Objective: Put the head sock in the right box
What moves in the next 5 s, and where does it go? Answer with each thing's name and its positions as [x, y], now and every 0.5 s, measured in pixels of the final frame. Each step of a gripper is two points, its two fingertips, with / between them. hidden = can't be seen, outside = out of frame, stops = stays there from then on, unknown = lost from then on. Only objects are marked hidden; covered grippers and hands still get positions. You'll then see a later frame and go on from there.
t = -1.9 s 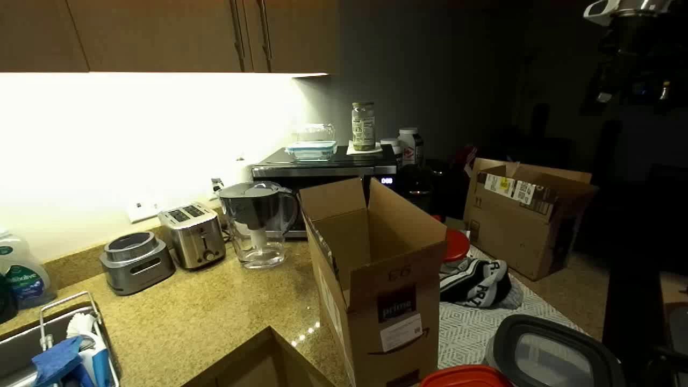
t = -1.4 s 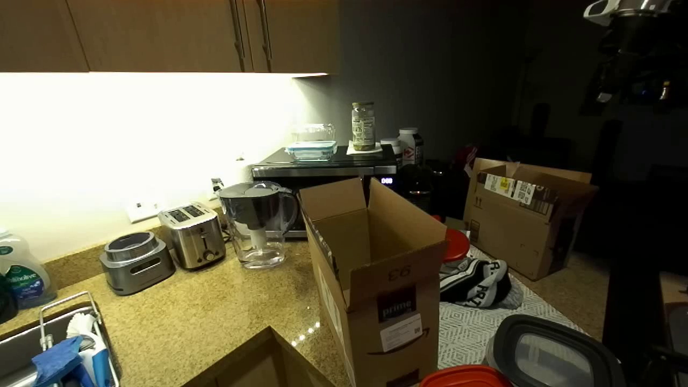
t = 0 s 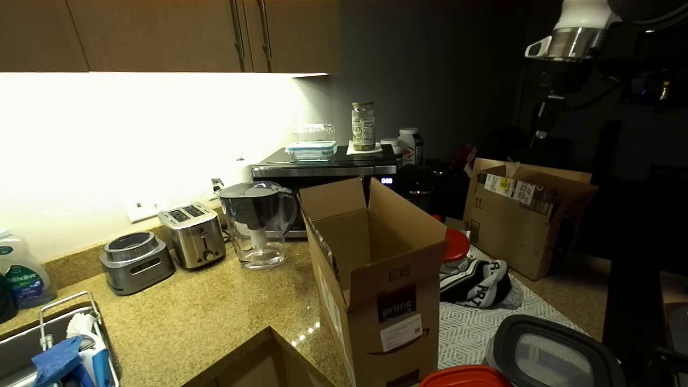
black robot gripper: [536, 148]/[530, 138] [529, 166]/[523, 153] [521, 184]/[516, 169] [515, 200]/[511, 185] [518, 215]/[513, 199] [525, 233]/[517, 218] [525, 242]/[517, 226] [518, 251]/[510, 234] [508, 259]/[500, 243] [498, 268]/[491, 252] [495, 271]/[488, 255]

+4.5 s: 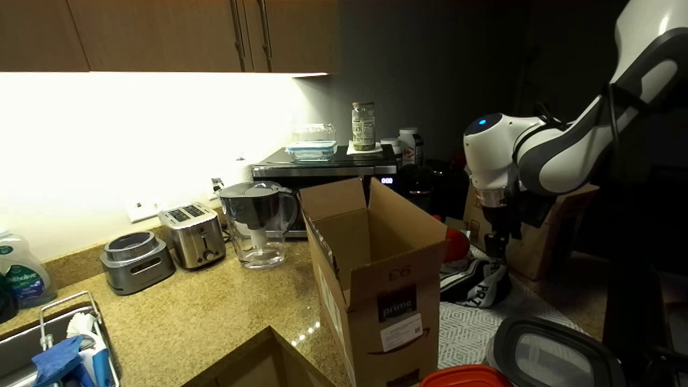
black and white knit hat: [478, 283] [478, 283] [478, 283] [478, 283] [478, 283] [478, 284] [479, 285] [480, 283] [483, 279] [490, 264] [497, 244]
black robot gripper: [498, 269]/[490, 253] [495, 271]/[488, 255] [492, 274]/[485, 258] [489, 274]/[484, 258] [487, 278]/[483, 262] [490, 287]/[486, 272] [491, 289]/[489, 280] [493, 282]/[490, 279] [496, 268]/[494, 265] [502, 247]/[500, 243] [507, 221]/[505, 218]

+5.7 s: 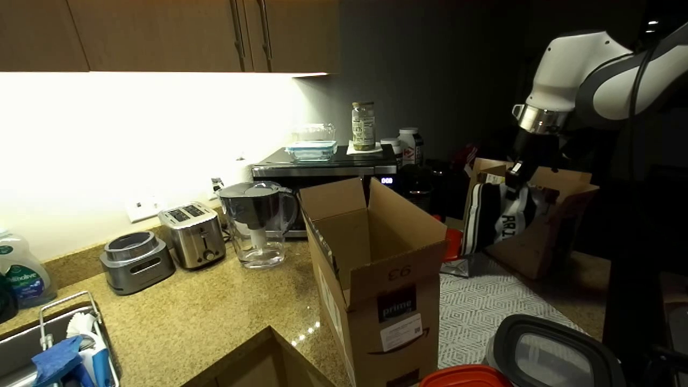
black and white knit hat: [501, 215] [501, 194] [501, 170] [510, 150] [526, 131] [544, 133] [557, 146] [565, 153] [568, 162] [568, 172] [568, 181]
black robot gripper: [510, 190]/[507, 187] [511, 169]/[509, 166] [513, 144]/[511, 141] [522, 125]/[520, 122] [538, 108]/[536, 105] [556, 110]/[554, 106] [565, 120]/[562, 116] [568, 124]/[565, 120] [560, 131]/[557, 125] [546, 138]/[544, 131] [533, 145]/[531, 137]

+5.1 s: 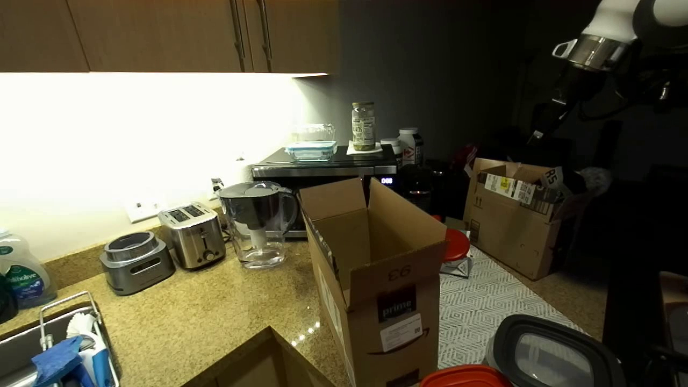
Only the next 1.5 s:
black robot gripper: [531, 146]/[529, 138] [525, 167]/[522, 155] [508, 183]/[506, 170] [485, 188]/[484, 174]

